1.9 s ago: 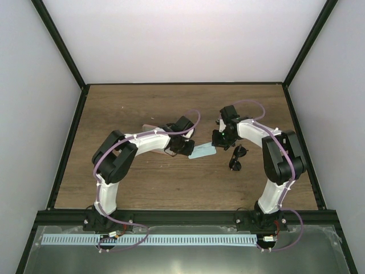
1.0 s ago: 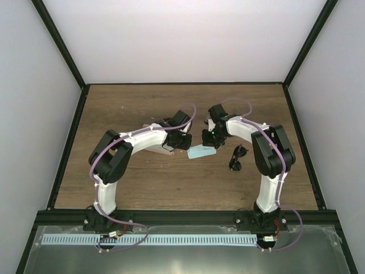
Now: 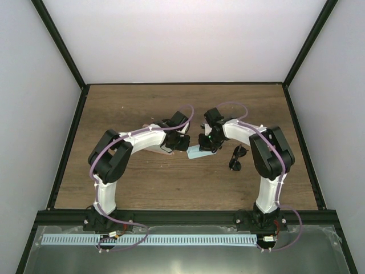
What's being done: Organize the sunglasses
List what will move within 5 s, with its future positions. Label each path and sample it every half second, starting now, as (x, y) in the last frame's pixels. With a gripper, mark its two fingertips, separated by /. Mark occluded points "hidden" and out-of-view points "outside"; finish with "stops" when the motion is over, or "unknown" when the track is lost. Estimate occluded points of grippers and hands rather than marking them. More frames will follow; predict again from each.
left gripper: (187, 144)/(184, 150) (185, 145)/(182, 151) (182, 146)/(180, 152) (182, 146)/(179, 152) (182, 146)/(179, 152) (181, 147)/(178, 153) (179, 148)/(176, 154) (178, 148)/(175, 154) stops
right gripper: (201, 148)/(206, 150) (198, 147)/(203, 149) (195, 146)/(200, 149) (193, 148)/(199, 150) (193, 150)/(198, 151) (188, 145)/(194, 147) (186, 147)/(192, 149) stops

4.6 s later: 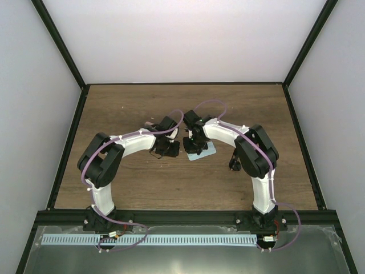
left gripper: (177, 150)/(174, 156) (177, 150)/(174, 156) (176, 151)/(173, 157) (176, 151)/(173, 157) (176, 151)/(173, 157) (176, 151)/(173, 158) (176, 152)/(173, 158) (177, 152)/(174, 158) (178, 152)/(175, 159) (187, 145)/(184, 151) (198, 145)/(193, 151)
right gripper: (187, 151)/(192, 152) (186, 149)/(192, 151) (186, 148)/(192, 151) (186, 149)/(192, 152) (186, 151)/(192, 153) (187, 154)/(192, 156) (189, 157)/(194, 159) (191, 159)/(196, 162) (193, 160)/(199, 163) (203, 160)/(208, 164) (216, 161)/(221, 166)

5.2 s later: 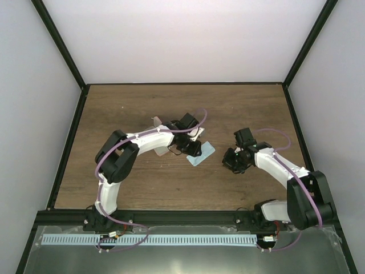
pink glasses case: (159, 136) (159, 136) (159, 136) (159, 136) (159, 136) (159, 136) (160, 137) (162, 138) (163, 138) (167, 133) (170, 130)
left gripper: (201, 151)/(196, 156) (205, 154)/(200, 160) (208, 156)/(203, 162) (194, 153)/(189, 159) (180, 150)/(175, 155) (169, 147)/(164, 153) (172, 149)/(166, 155) (178, 151)/(173, 156) (180, 151)/(175, 157) (186, 142)/(180, 145) (193, 135)/(184, 138)
right gripper: (223, 162)/(228, 167) (223, 162)/(228, 167) (223, 162)/(228, 167) (220, 158)/(225, 163) (217, 154)/(222, 158) (215, 150)/(220, 155) (217, 148)/(222, 152) stops

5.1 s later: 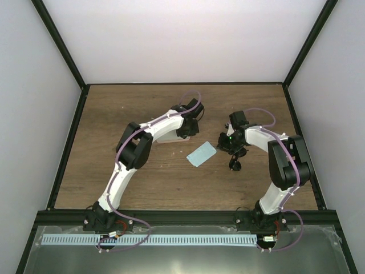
light blue cleaning cloth: (201, 154) (201, 154) (201, 154) (201, 155) (200, 157) (199, 158) (198, 158) (196, 157) (190, 149) (181, 137) (175, 134)
left gripper: (194, 134)/(185, 137) (198, 135)/(188, 136) (187, 149)/(178, 151) (184, 152)/(177, 156) (185, 155)/(180, 160) (193, 159)/(189, 164) (191, 161)/(189, 163) (189, 159)/(188, 162) (184, 151)/(182, 153) (175, 136)/(173, 138) (167, 134)/(166, 136)
right gripper: (218, 147)/(224, 151) (215, 139)/(221, 143) (207, 144)/(213, 147) (206, 147)/(211, 149) (206, 149)/(210, 151) (206, 150)/(209, 152) (206, 150)/(208, 152) (205, 149)/(207, 151) (200, 143)/(202, 145) (191, 132)/(193, 134) (185, 130)/(187, 132)

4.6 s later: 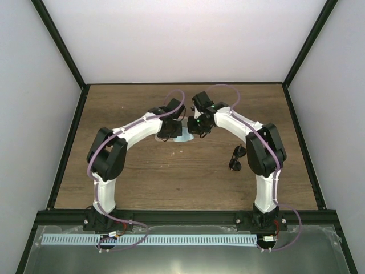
left gripper: (173, 134)/(172, 136) (166, 134)/(165, 136) (166, 134)/(164, 136) (165, 134)/(164, 136) (166, 134)/(161, 136) (166, 134)/(159, 136) (165, 134)/(159, 136) (168, 131)/(161, 132) (169, 134)/(162, 136) (185, 131)/(180, 135) (205, 127)/(201, 133)
right gripper: (189, 131)/(192, 132) (184, 130)/(186, 132) (182, 132)/(185, 134) (182, 131)/(185, 133) (181, 130)/(186, 133) (182, 130)/(187, 132) (182, 128)/(187, 131) (180, 131)/(185, 133) (181, 133)/(186, 135) (207, 133)/(212, 137) (239, 133)/(245, 138)

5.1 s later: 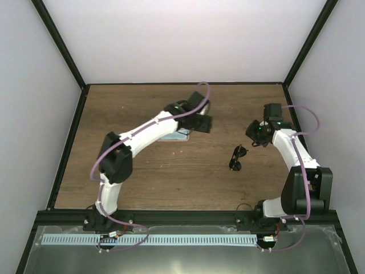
black sunglasses: (238, 158) (238, 158) (238, 158) (237, 158) (236, 157) (235, 156) (234, 155) stops
left gripper: (209, 126)/(205, 132) (235, 149)/(229, 155) (243, 156)/(237, 163) (241, 158)/(235, 164) (240, 158)/(235, 164) (238, 157)/(234, 162) stops
right gripper: (246, 132)/(252, 139) (255, 132)/(260, 138) (257, 132)/(261, 138) (253, 130)/(258, 137) (252, 131)/(257, 138) (251, 132)/(257, 139) (252, 133)/(257, 140) (252, 135)/(257, 142) stops

